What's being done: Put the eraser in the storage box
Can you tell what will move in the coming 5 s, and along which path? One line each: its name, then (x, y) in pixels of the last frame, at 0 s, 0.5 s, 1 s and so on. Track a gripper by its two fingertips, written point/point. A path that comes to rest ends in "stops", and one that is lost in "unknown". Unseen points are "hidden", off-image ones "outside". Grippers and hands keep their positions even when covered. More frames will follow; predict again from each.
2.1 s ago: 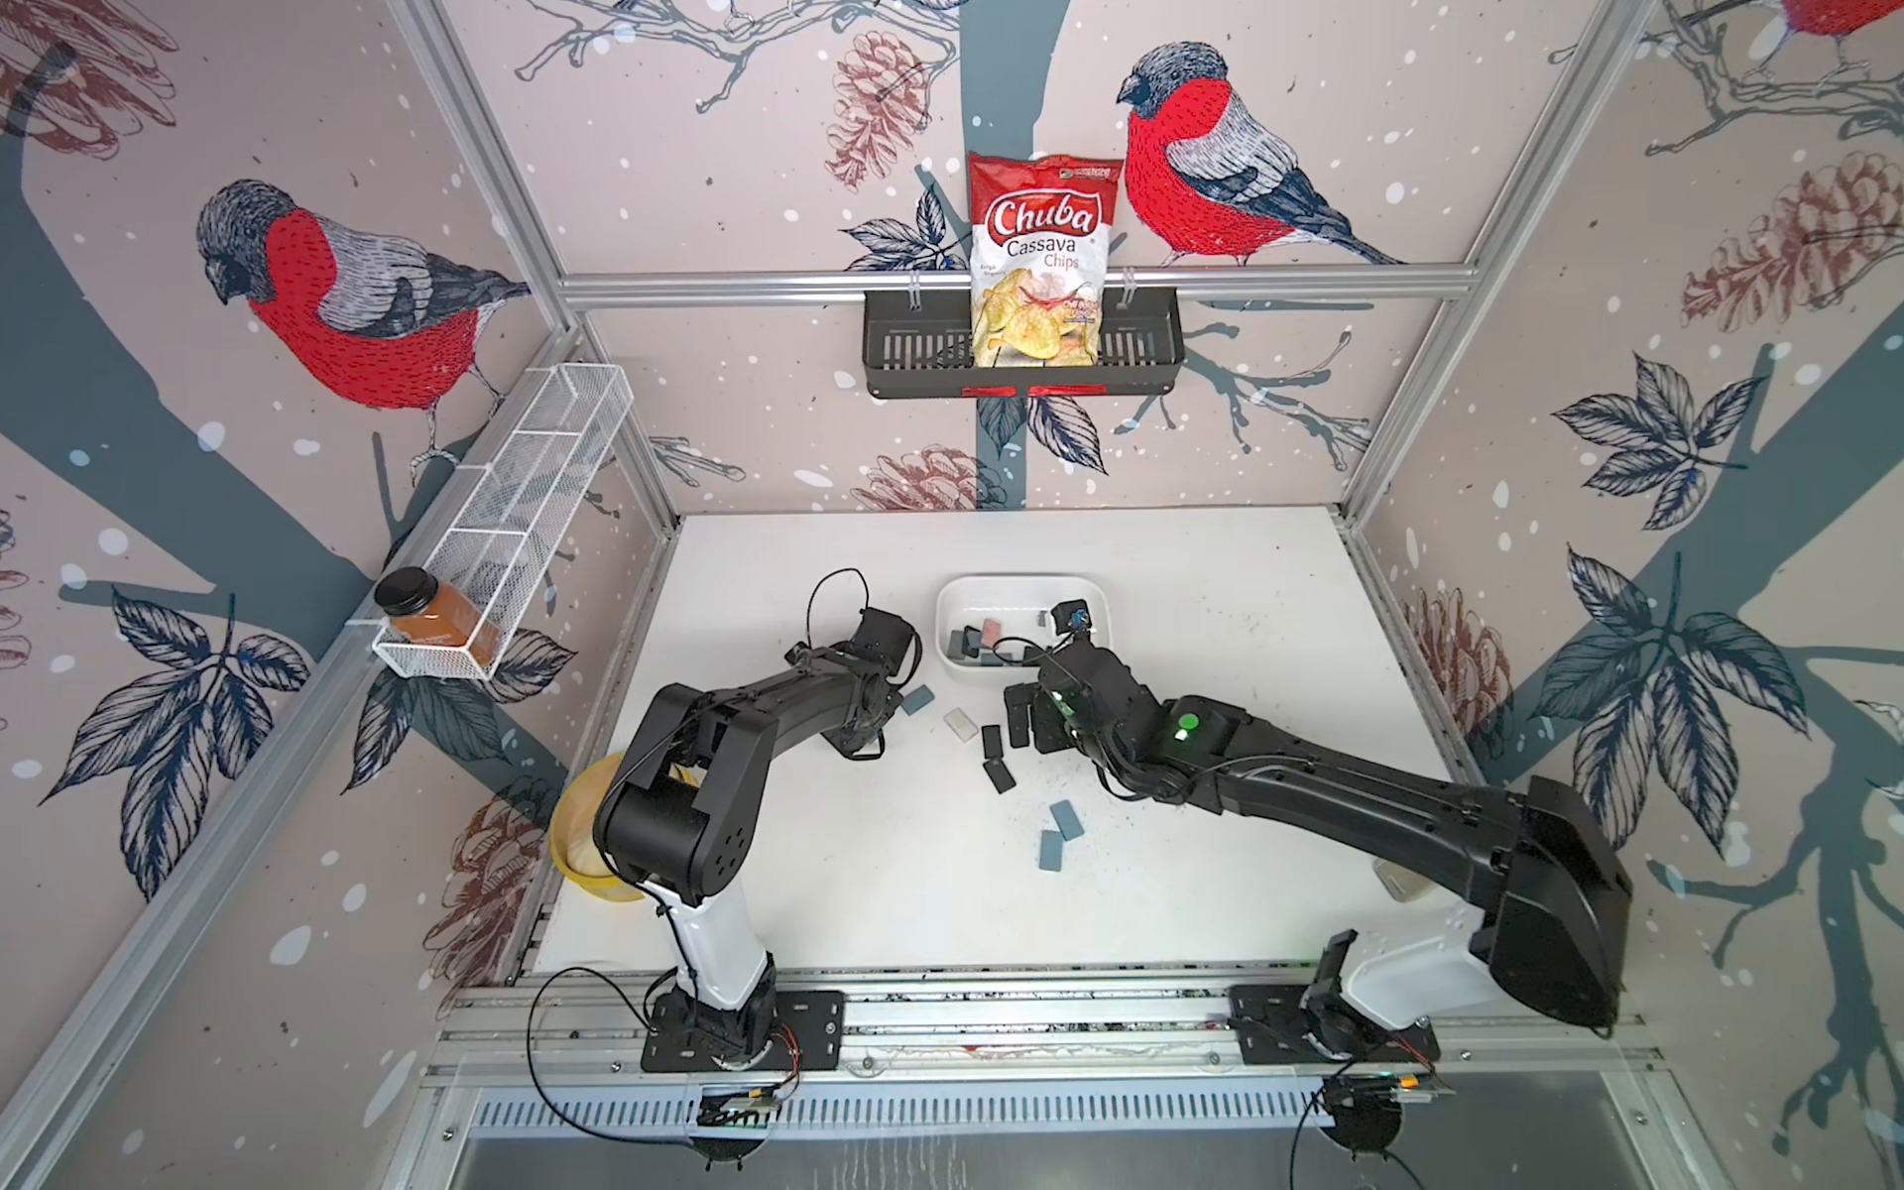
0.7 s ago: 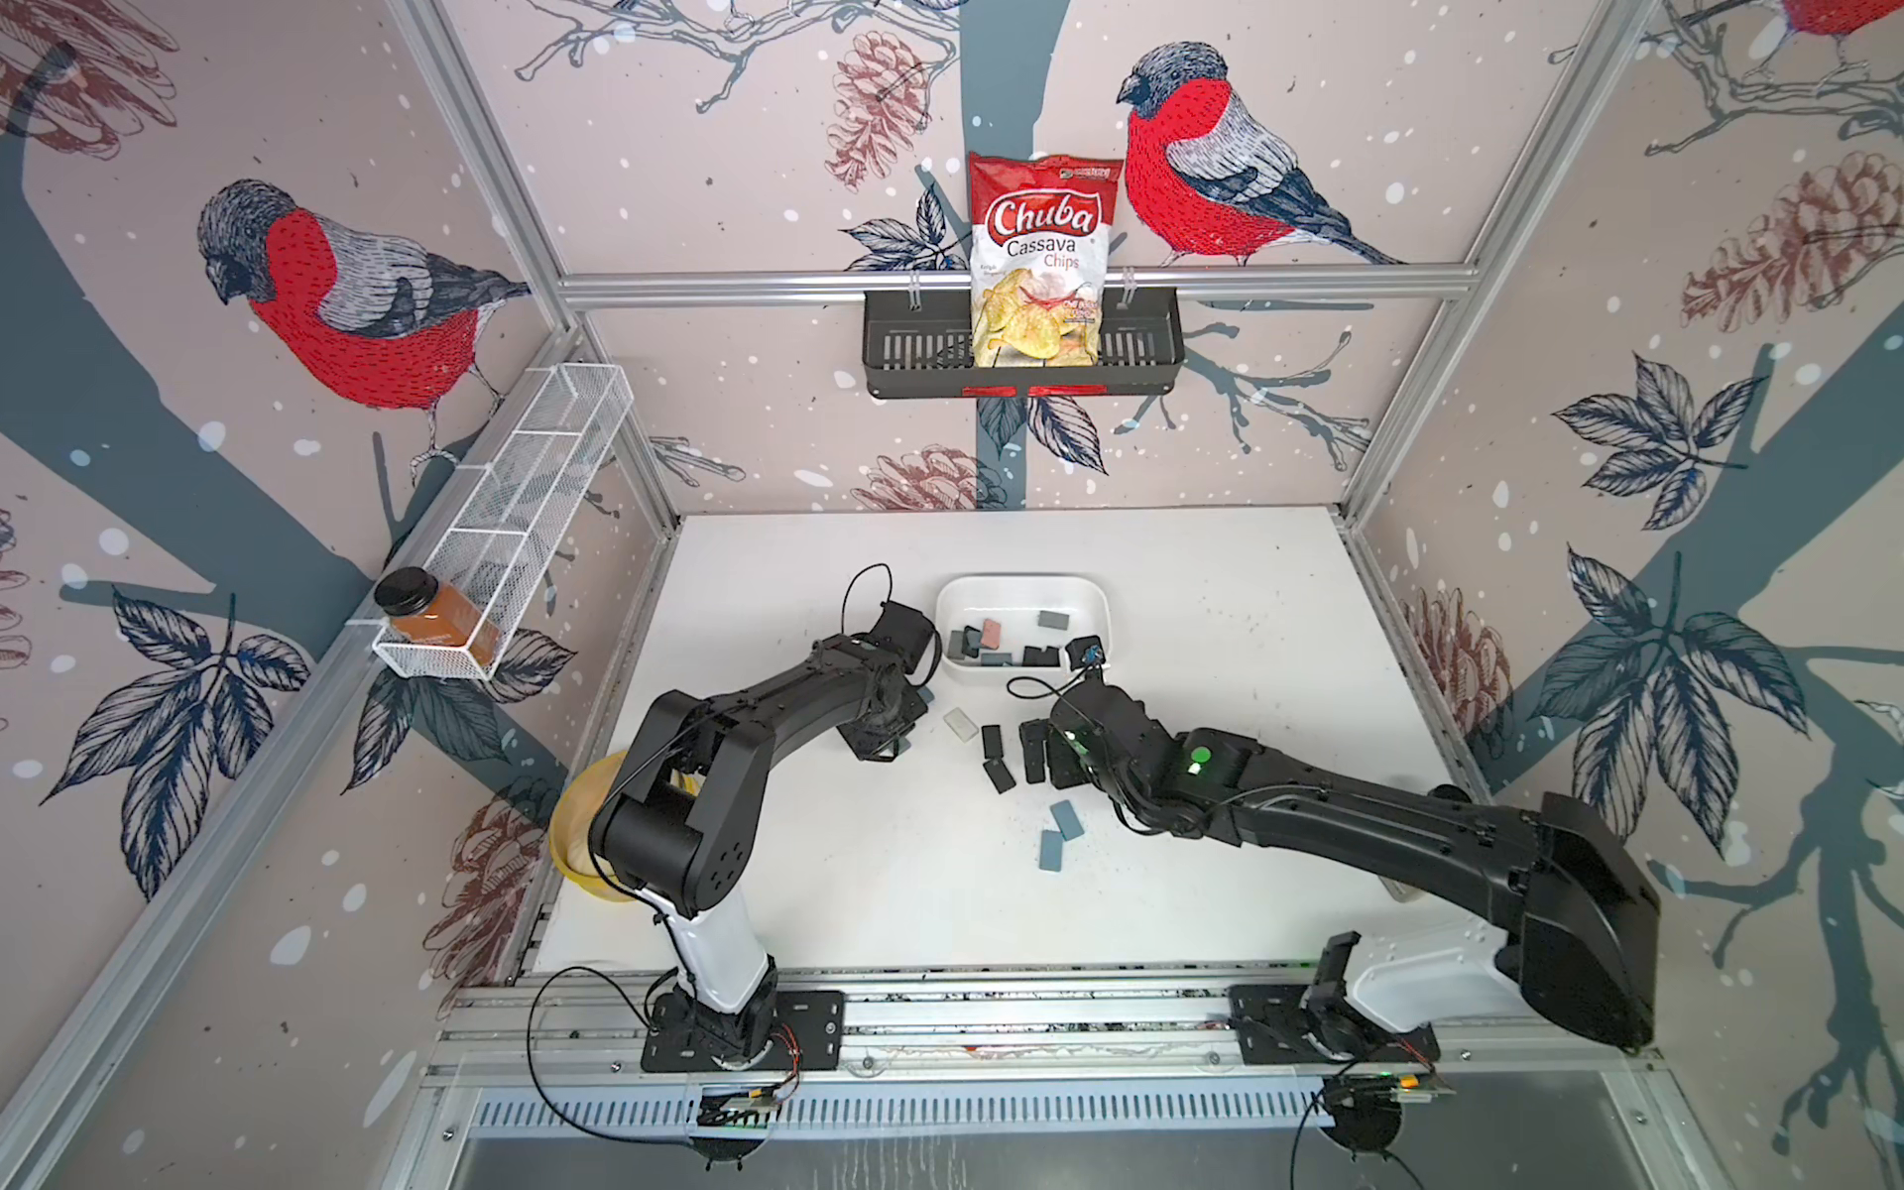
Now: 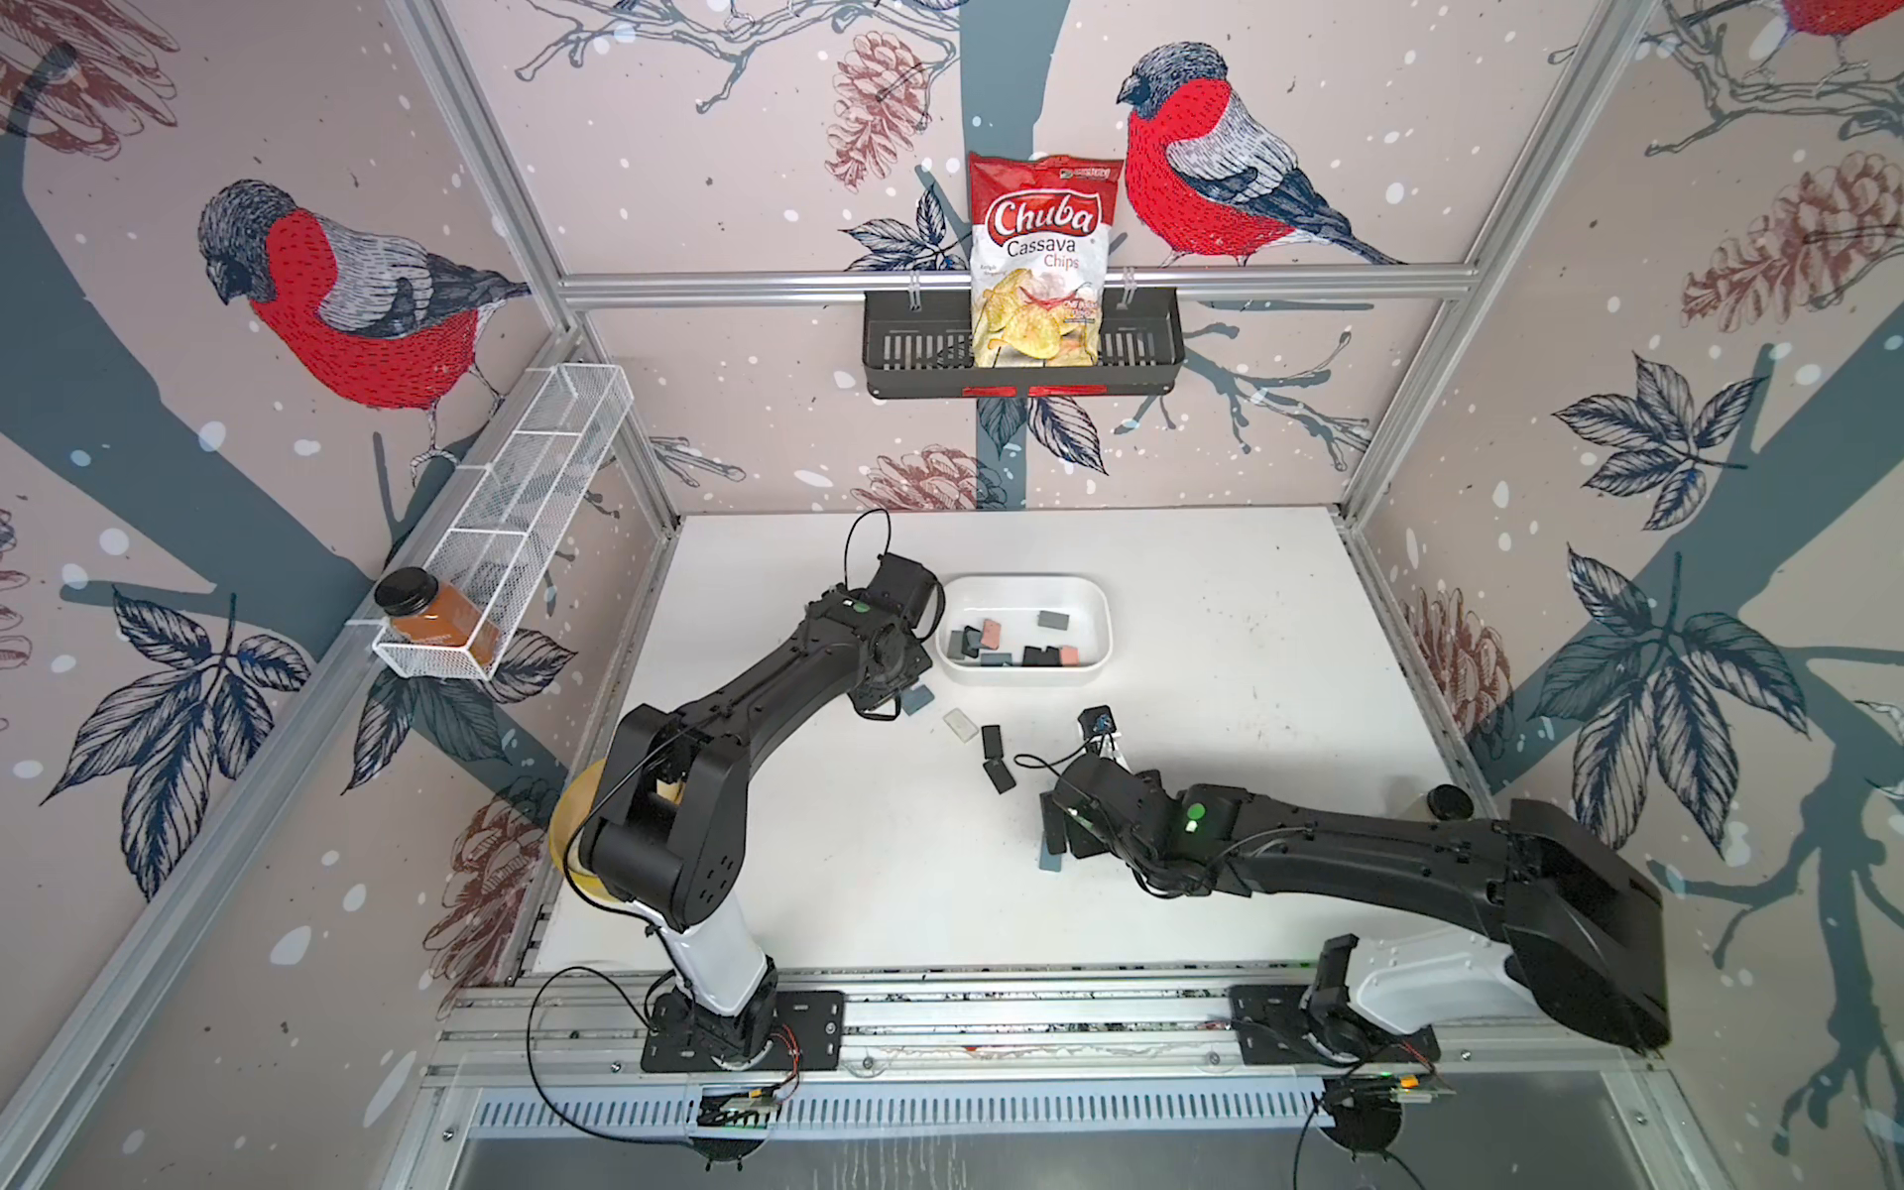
robot's left gripper: (887, 681)/(895, 676) (931, 617)/(939, 613) (968, 618)/(977, 615) (975, 634)/(1003, 625) (970, 619)/(1031, 601) (942, 627)/(1010, 611) (901, 675)/(972, 658) (892, 706)/(965, 692) (883, 749)/(956, 734) (912, 792)/(986, 787) (973, 831)/(1047, 837)
robot's right gripper: (1044, 804)/(1115, 787) (1047, 820)/(1107, 806) (1051, 825)/(1104, 812) (1053, 826)/(1101, 814) (1055, 822)/(1096, 812) (1056, 820)/(1092, 811) (1053, 820)/(1084, 812) (1054, 817)/(1075, 812) (1062, 812)/(1077, 808) (1080, 749)/(1096, 747) (1079, 637)/(1094, 637)

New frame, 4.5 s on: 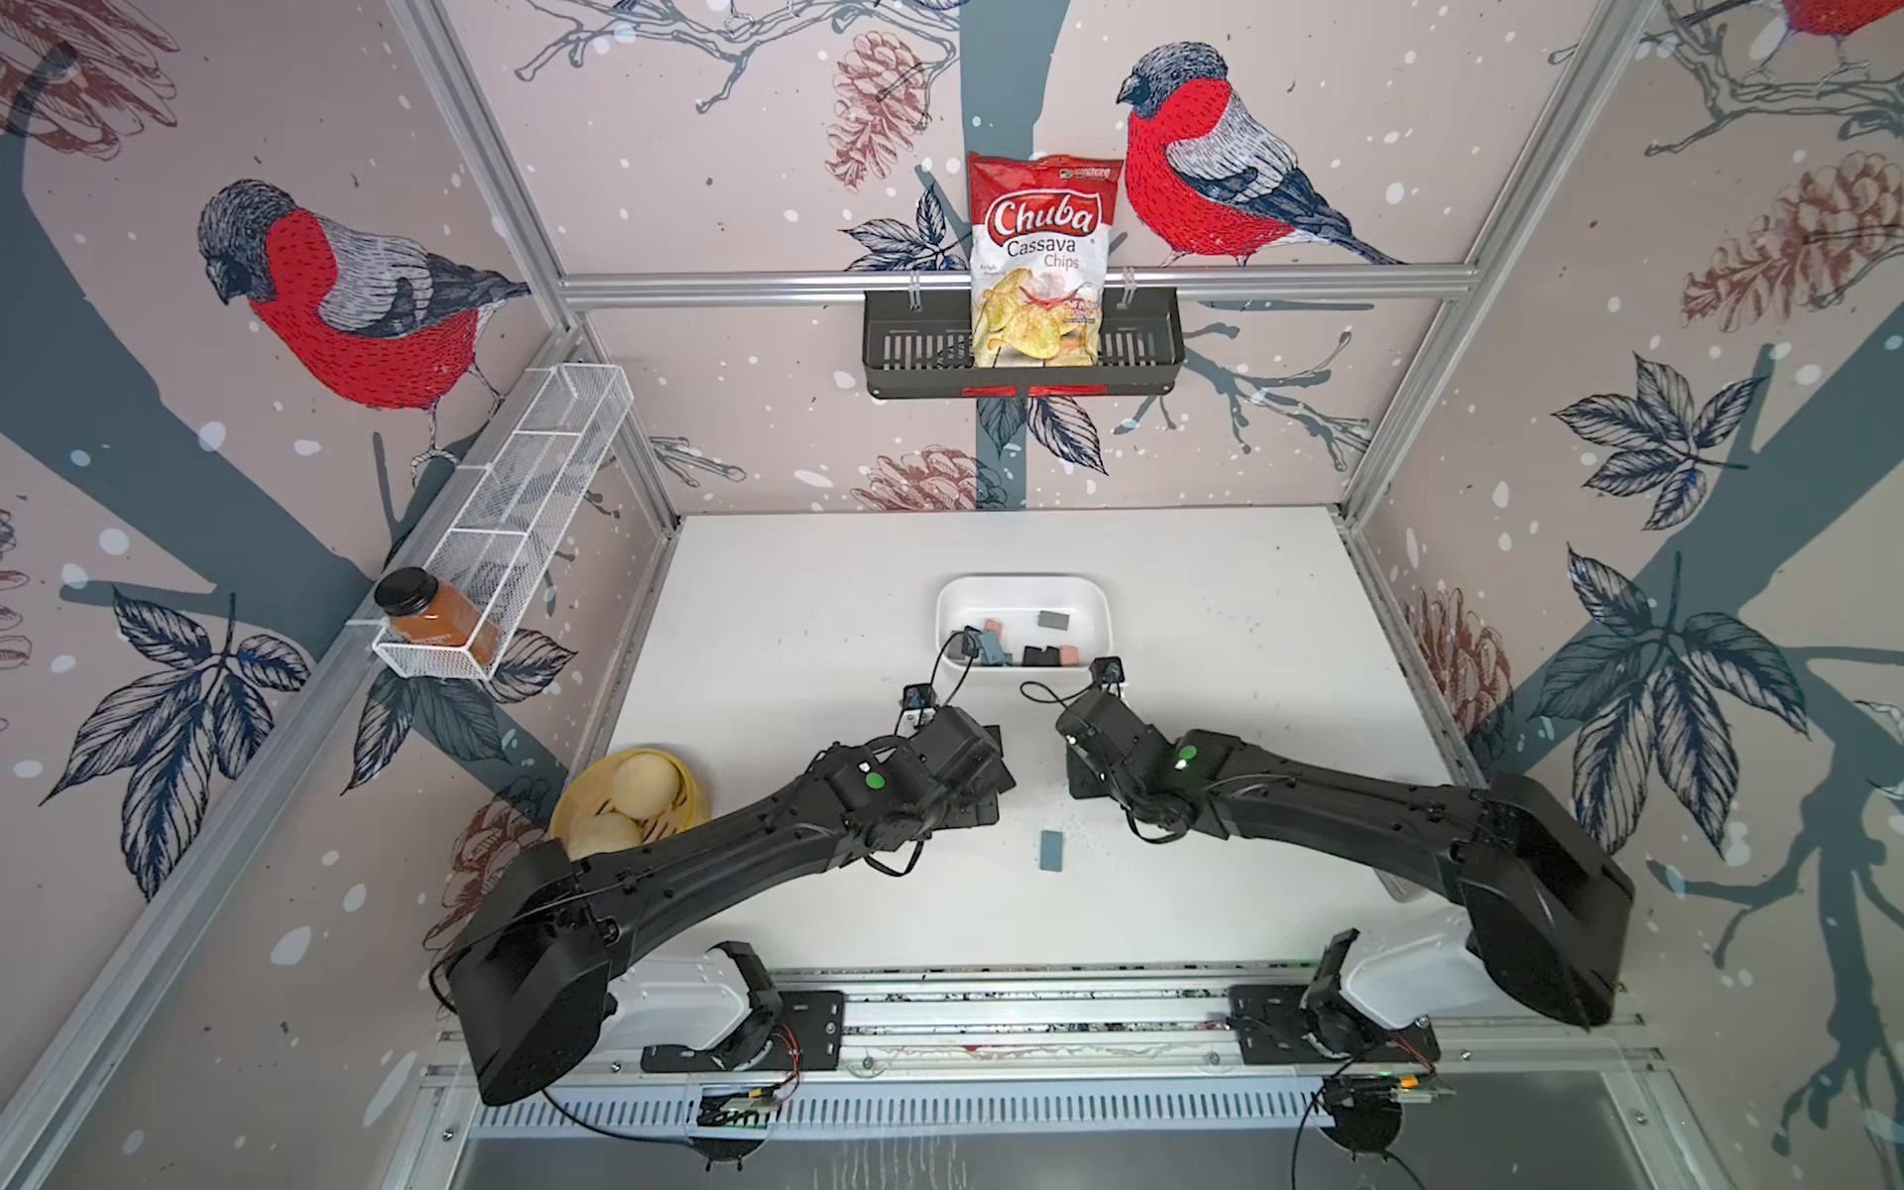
robot's left gripper: (912, 792)/(986, 786) (973, 831)/(1047, 837) (1011, 836)/(1083, 843) (1012, 843)/(1071, 849) (1012, 843)/(1059, 849) (1027, 846)/(1051, 849) (1030, 846)/(1043, 847) (1022, 835)/(1036, 837) (992, 711)/(1006, 711) (988, 613)/(1000, 613) (1000, 608)/(1016, 609)
robot's right gripper: (1080, 749)/(1096, 747) (1079, 637)/(1094, 637) (1069, 635)/(1083, 636) (1058, 635)/(1087, 636) (1057, 620)/(1124, 623) (1134, 648)/(1207, 660) (1161, 668)/(1236, 684) (1165, 682)/(1239, 698) (1167, 697)/(1241, 713) (1135, 715)/(1208, 724) (1120, 728)/(1194, 732)

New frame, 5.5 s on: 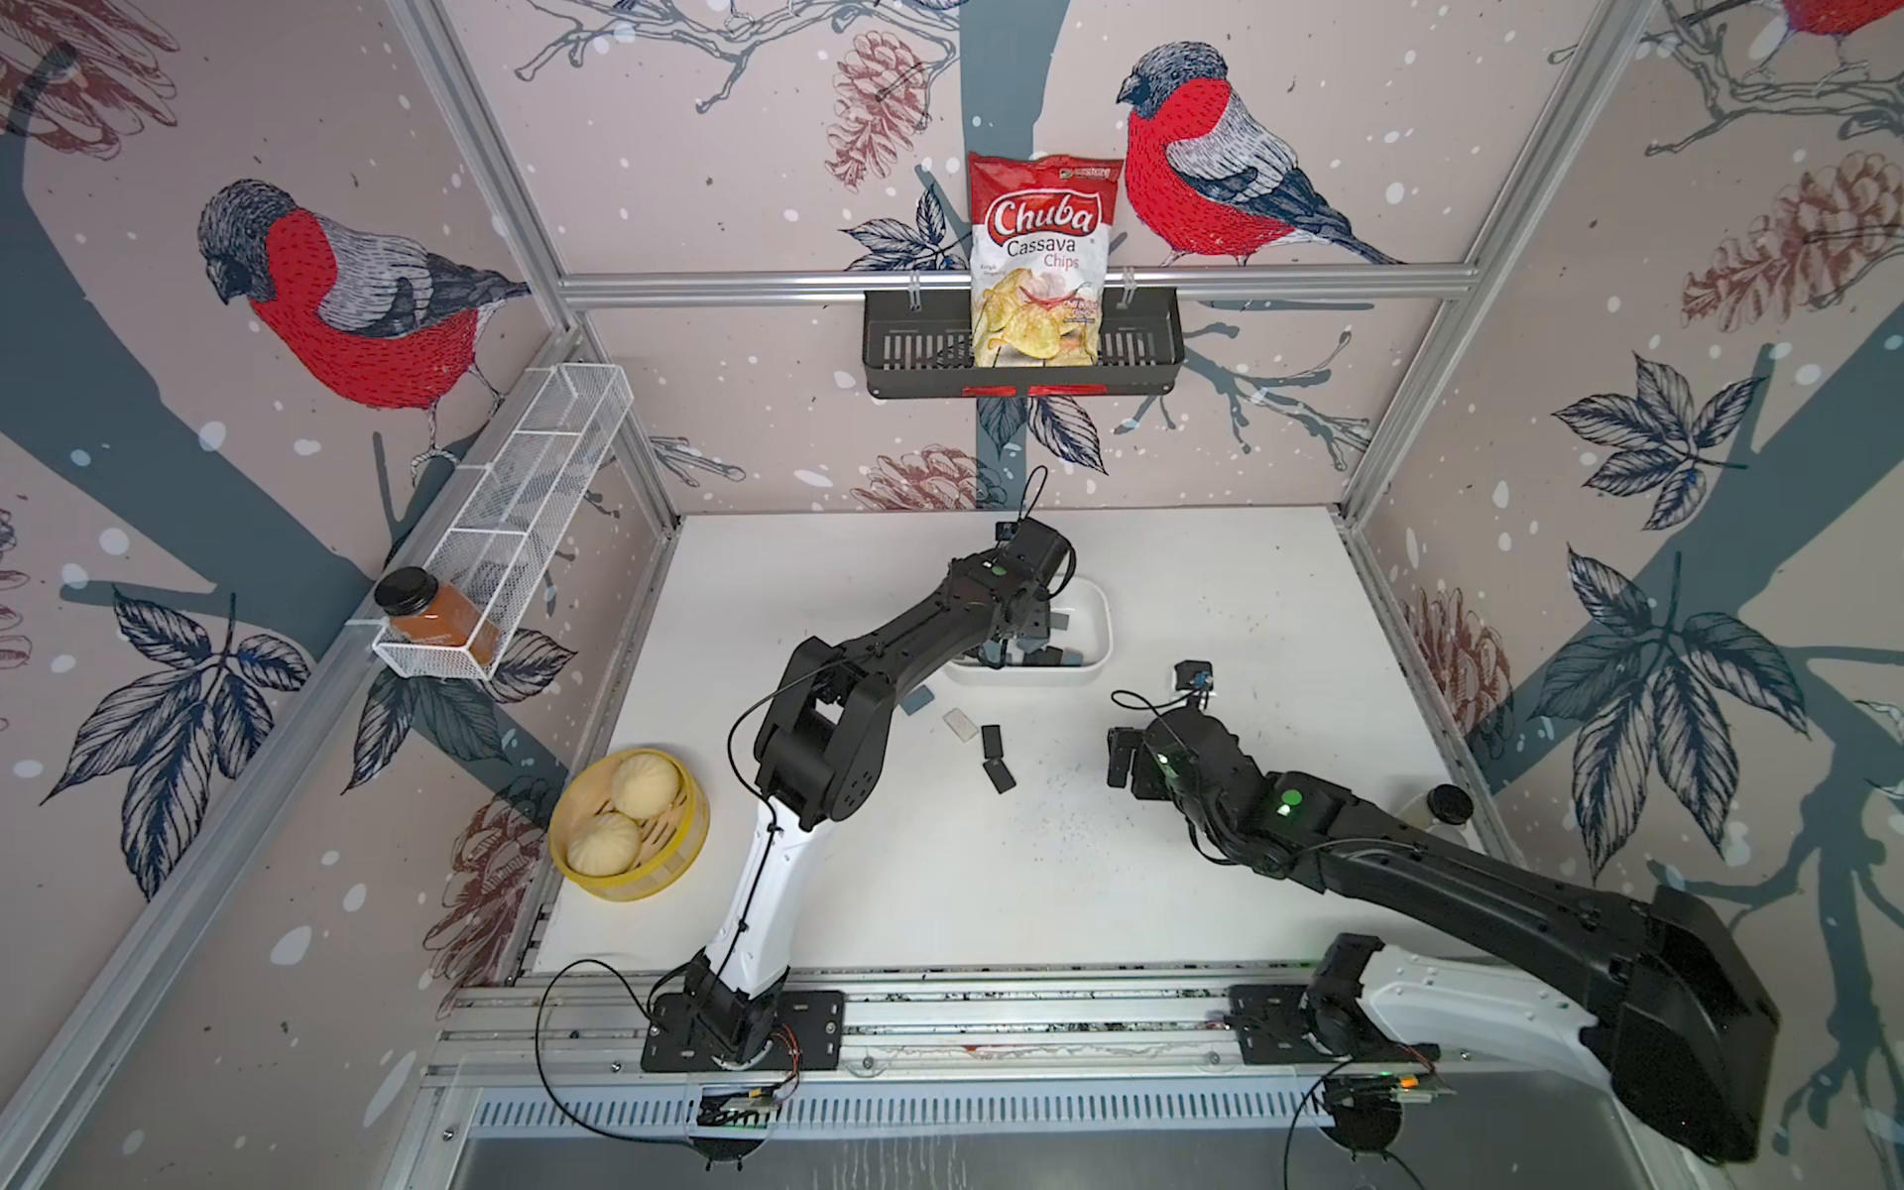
robot's left gripper: (987, 614)/(1032, 615) (955, 581)/(1024, 578) (857, 644)/(931, 635) (816, 672)/(889, 656) (814, 670)/(886, 653) (813, 671)/(886, 654) (812, 671)/(885, 654) (818, 678)/(889, 662) (839, 693)/(907, 684) (862, 702)/(925, 694) (868, 686)/(928, 686)
robot's right gripper: (1110, 735)/(1184, 737) (1071, 747)/(1144, 743) (998, 766)/(1061, 747) (985, 778)/(1029, 760) (986, 778)/(1017, 764) (988, 777)/(1010, 767) (996, 775)/(1012, 768) (1006, 740)/(1022, 735) (1039, 640)/(1054, 638) (1042, 621)/(1059, 620) (1020, 618)/(1079, 615)

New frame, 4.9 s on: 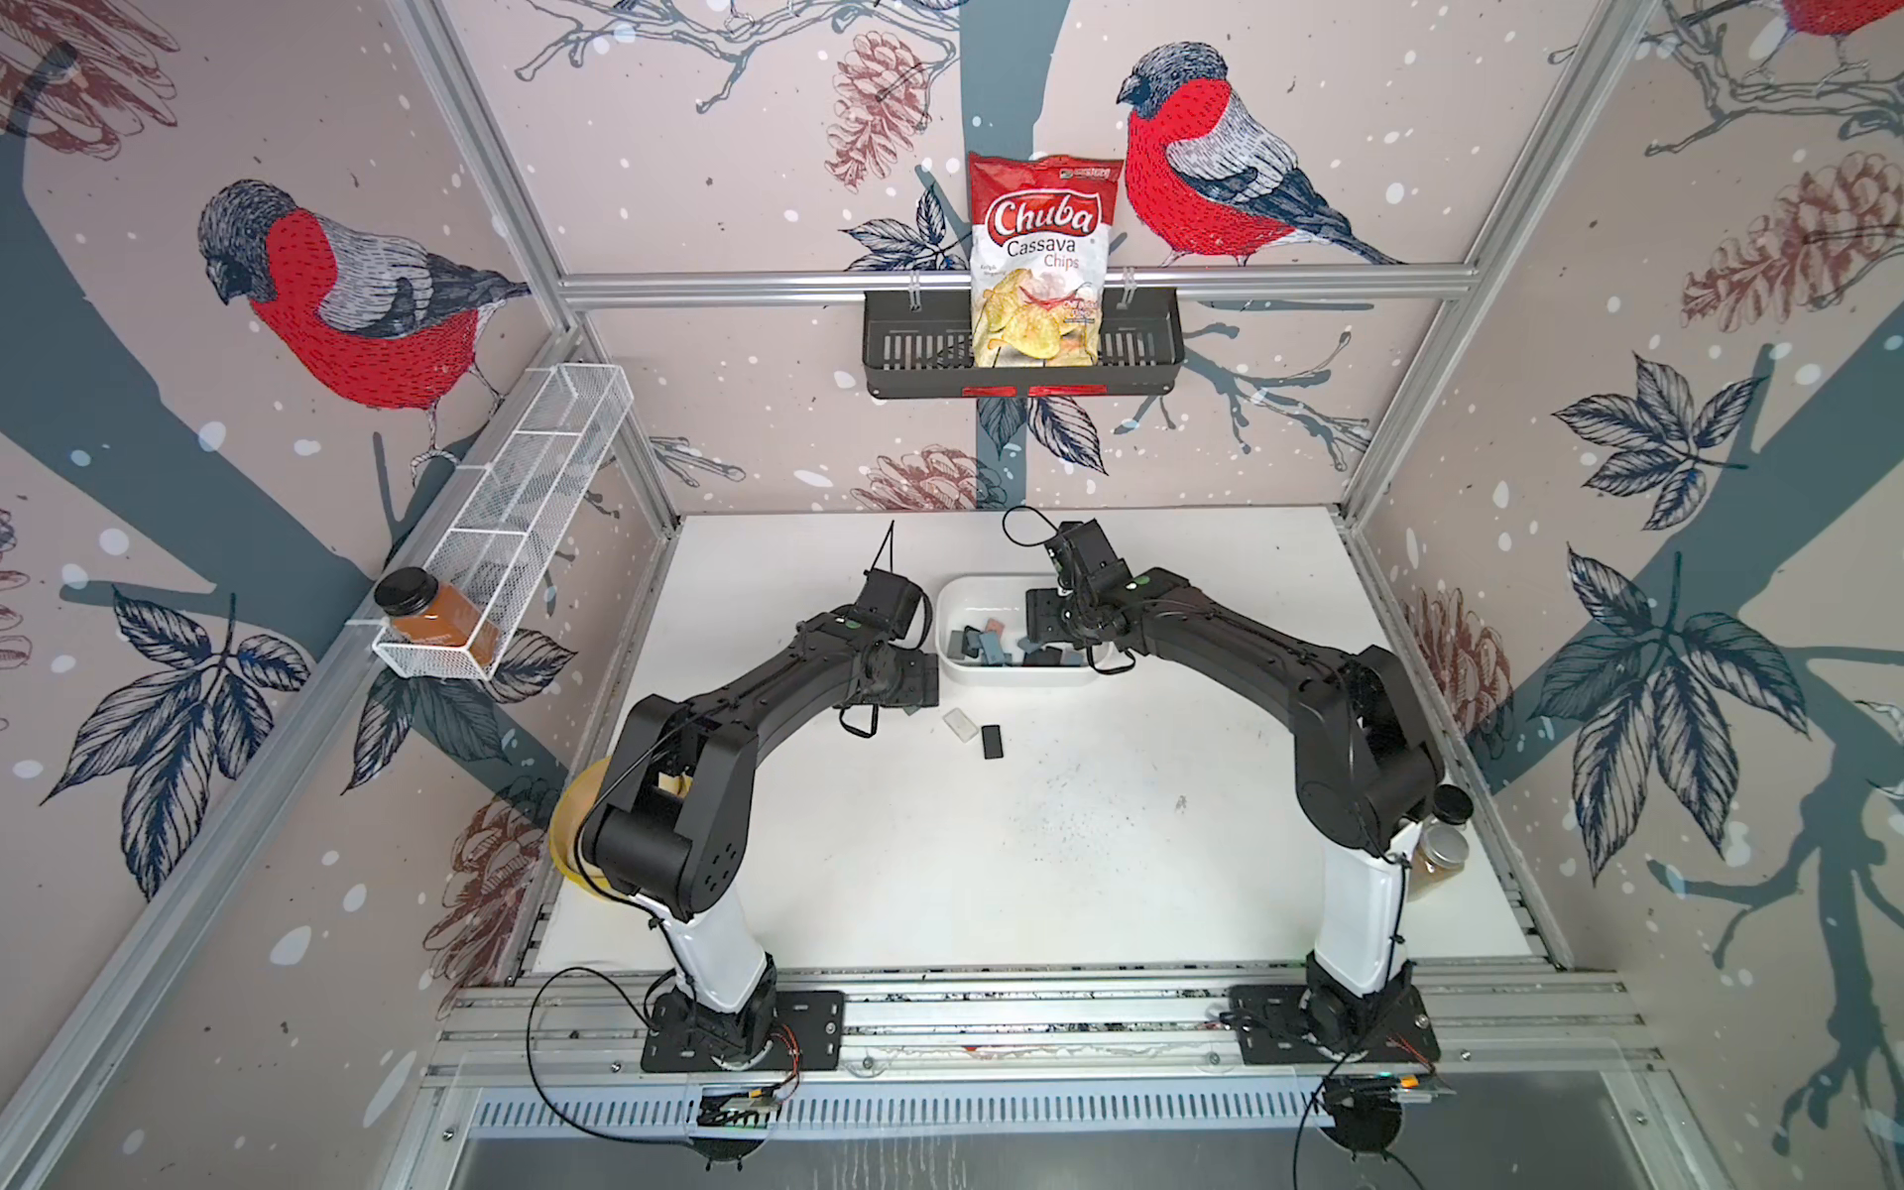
robot's left gripper: (866, 689)/(927, 688) (885, 693)/(941, 704) (893, 693)/(946, 708) (899, 693)/(944, 707) (911, 693)/(944, 703) (918, 698)/(938, 705) (919, 710)/(932, 714) (918, 716)/(930, 719) (920, 664)/(932, 666) (965, 611)/(977, 613) (966, 622)/(985, 626)
robot's right gripper: (1027, 617)/(1074, 615) (1019, 619)/(1084, 619) (1016, 618)/(1082, 618) (1012, 618)/(1078, 618) (1011, 614)/(1078, 614) (1011, 612)/(1077, 612) (1016, 621)/(1083, 621) (1014, 695)/(1083, 685) (1008, 737)/(1078, 722) (1002, 761)/(1073, 742) (1011, 758)/(1084, 740)

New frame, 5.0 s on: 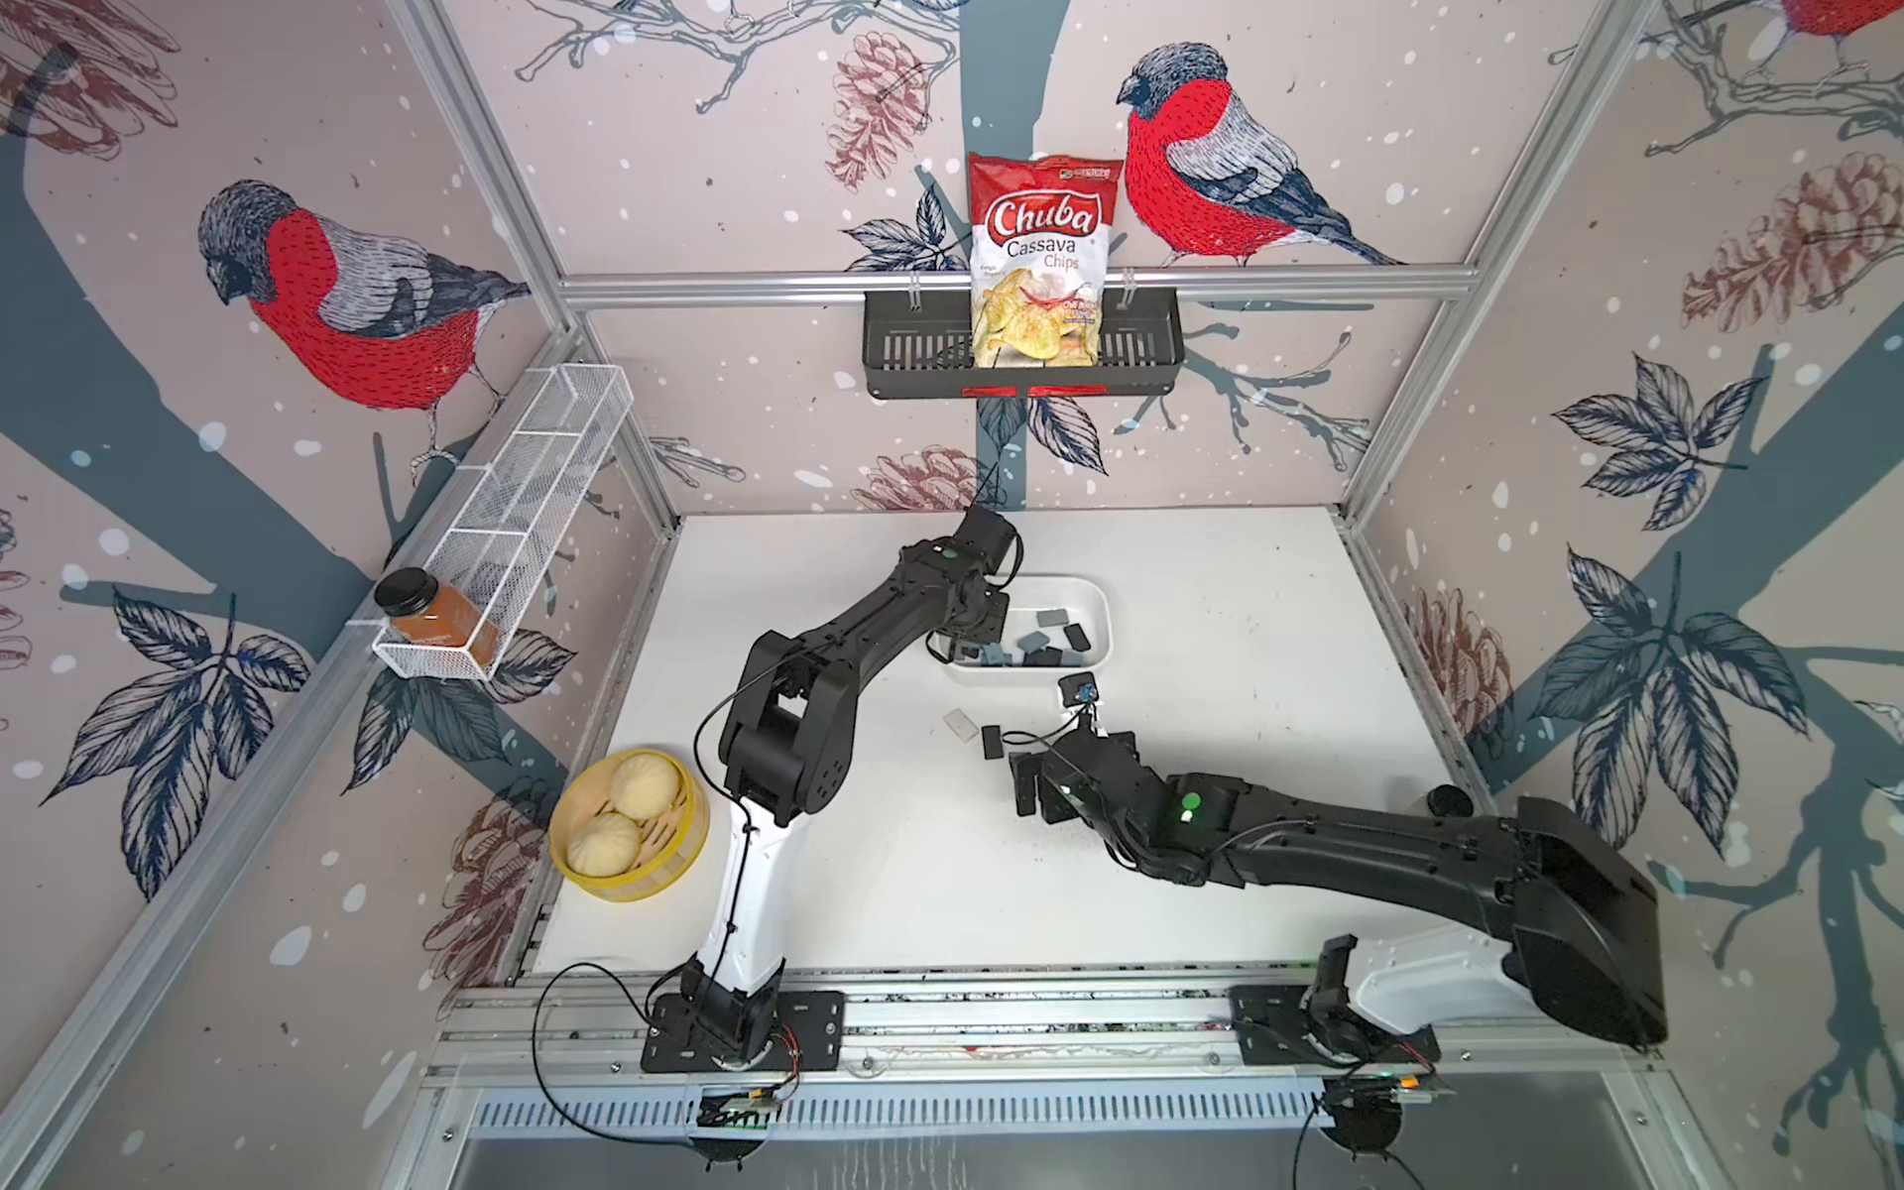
robot's left gripper: (966, 622)/(985, 626) (950, 599)/(1011, 611) (859, 630)/(934, 626) (801, 698)/(878, 684) (790, 710)/(867, 695) (787, 711)/(865, 695) (789, 712)/(866, 697) (789, 713)/(866, 697) (798, 720)/(874, 707) (822, 740)/(895, 728) (848, 756)/(920, 745)
robot's right gripper: (1011, 758)/(1084, 740) (1006, 761)/(1078, 742) (989, 759)/(1055, 739) (977, 750)/(1031, 735) (976, 751)/(1021, 740) (973, 753)/(1010, 743) (982, 749)/(1003, 744) (985, 748)/(999, 744) (999, 734)/(1013, 731) (1029, 672)/(1044, 671) (1041, 628)/(1055, 627)

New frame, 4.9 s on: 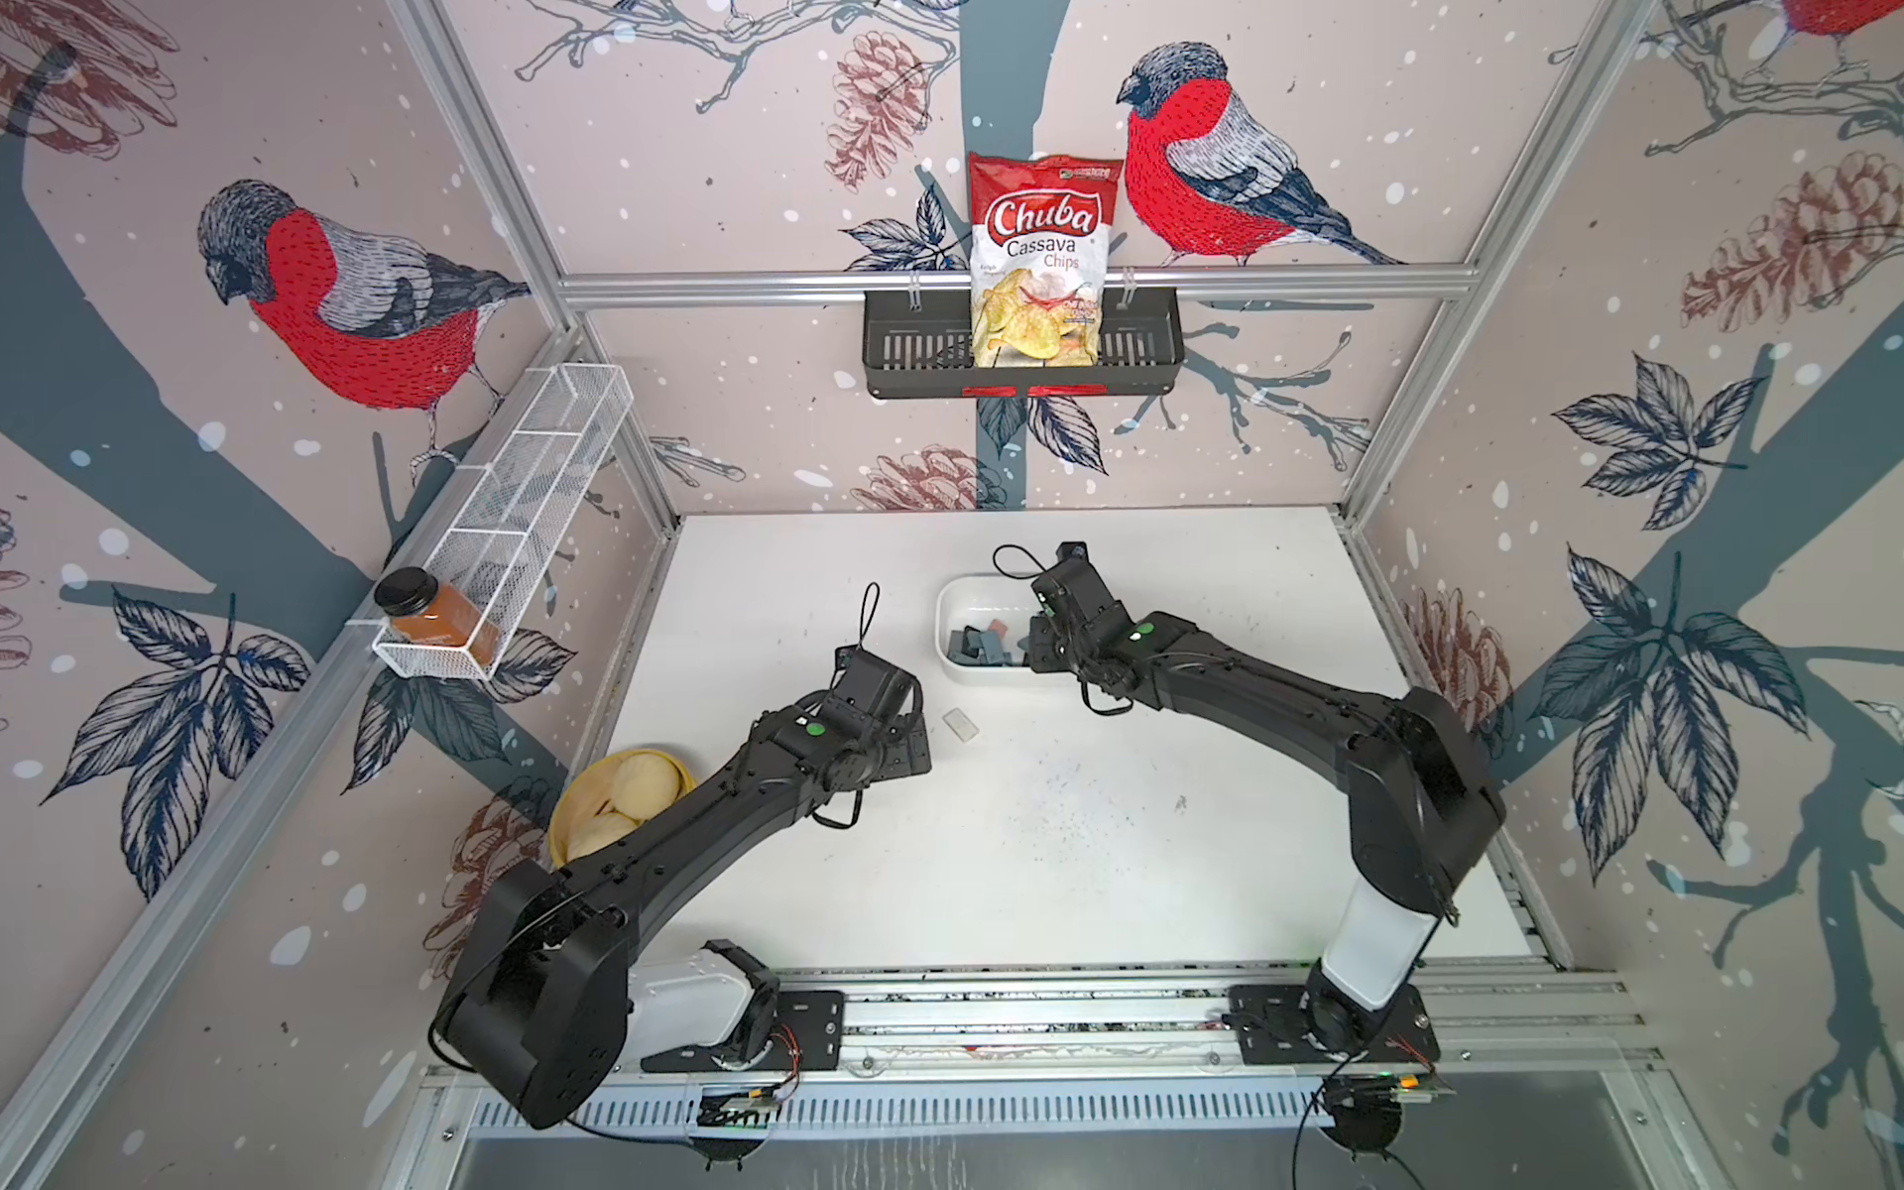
robot's left gripper: (844, 753)/(916, 742) (867, 760)/(938, 749) (880, 762)/(950, 749) (902, 752)/(968, 725) (931, 743)/(988, 708) (936, 752)/(984, 720) (944, 747)/(982, 721) (944, 742)/(970, 724) (943, 739)/(958, 729) stops
robot's right gripper: (1041, 633)/(1056, 632) (1044, 630)/(1057, 630) (1039, 633)/(1068, 632) (1031, 618)/(1096, 617) (1073, 619)/(1146, 624) (1092, 629)/(1165, 635) (1089, 637)/(1163, 641) (1088, 638)/(1162, 641) (1084, 639)/(1158, 642) (1094, 648)/(1169, 652) (1107, 658)/(1182, 663)

